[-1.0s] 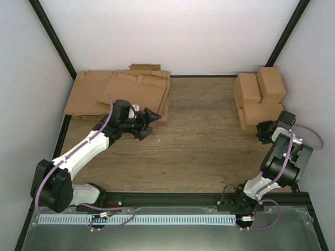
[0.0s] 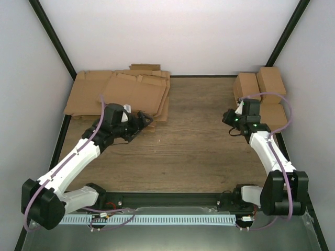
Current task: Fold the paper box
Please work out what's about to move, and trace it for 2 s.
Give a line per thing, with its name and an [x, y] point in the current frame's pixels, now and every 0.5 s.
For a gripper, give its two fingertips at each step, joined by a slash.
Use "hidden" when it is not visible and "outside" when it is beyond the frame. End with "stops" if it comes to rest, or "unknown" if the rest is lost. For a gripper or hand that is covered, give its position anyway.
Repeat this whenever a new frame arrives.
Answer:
robot's left gripper: [140, 130]/[152, 120] [134, 134]/[148, 130] [115, 131]/[132, 128] [101, 137]/[117, 130] [103, 139]/[118, 132]
robot's right gripper: [224, 114]/[225, 114] [203, 127]/[219, 127] [208, 131]/[224, 132] [208, 133]/[224, 136] [209, 135]/[225, 139]

